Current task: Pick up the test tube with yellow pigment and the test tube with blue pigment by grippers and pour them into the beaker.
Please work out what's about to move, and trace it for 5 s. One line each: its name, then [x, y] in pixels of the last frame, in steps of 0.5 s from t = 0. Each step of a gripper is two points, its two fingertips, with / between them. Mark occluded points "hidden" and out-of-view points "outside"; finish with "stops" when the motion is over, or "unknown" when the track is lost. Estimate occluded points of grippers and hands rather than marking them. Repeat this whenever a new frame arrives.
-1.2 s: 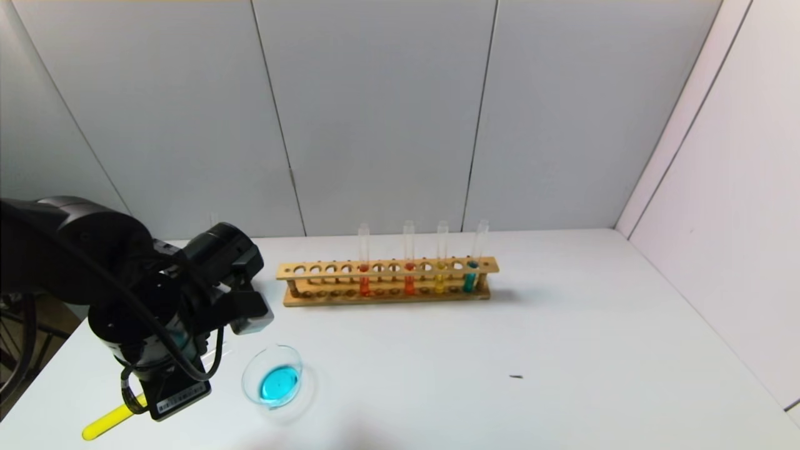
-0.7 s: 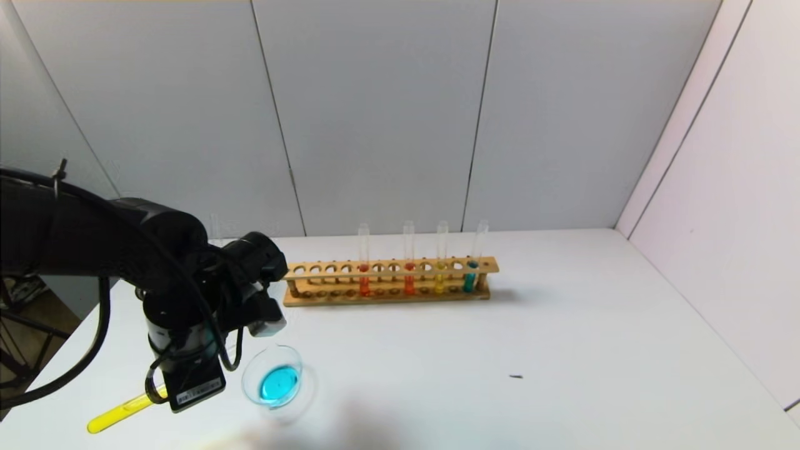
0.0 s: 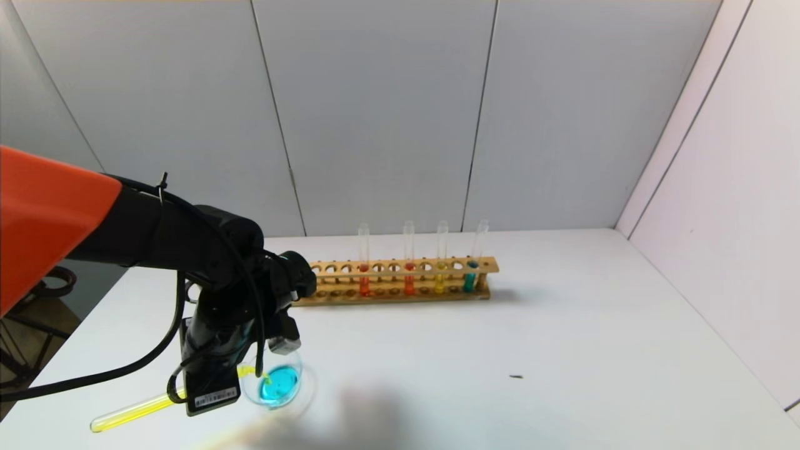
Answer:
test tube with yellow pigment: [176, 396] [174, 396] [162, 385] hidden hidden hidden hidden [192, 345] [192, 304] [190, 242] [191, 218]
robot's left gripper: [200, 381]/[202, 391] [198, 382]/[199, 393] [191, 373]/[191, 383] [208, 365]/[207, 375] [219, 362]/[218, 372] [219, 363]/[218, 373] [220, 359]/[219, 369] [221, 335]/[224, 345] [212, 294]/[219, 301] [194, 226]/[204, 228] [187, 204]/[196, 203]

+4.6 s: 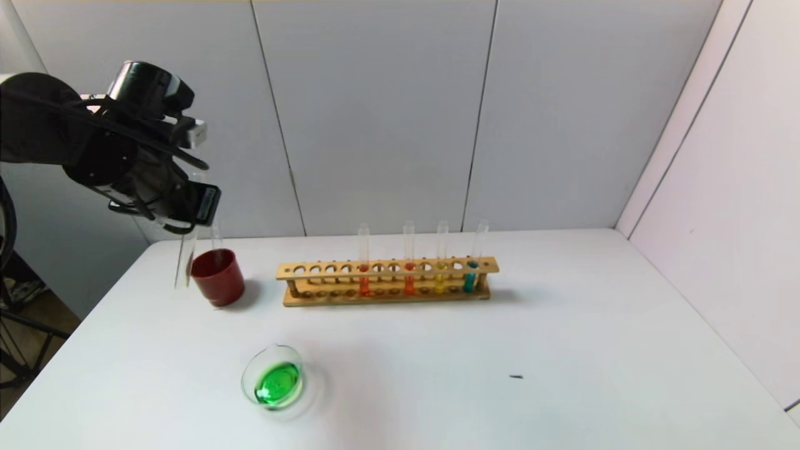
test tube with yellow pigment: [190, 230] [191, 215] [205, 222] [208, 241] [210, 255] stops
robot's left gripper: [191, 216]/[201, 218] [188, 207]/[196, 206] [200, 211]/[208, 210] [200, 225]/[208, 224] [189, 232]/[211, 230] [164, 235]/[223, 229] [153, 221]/[216, 218] [101, 228]/[181, 230] outside/[68, 305] outside outside

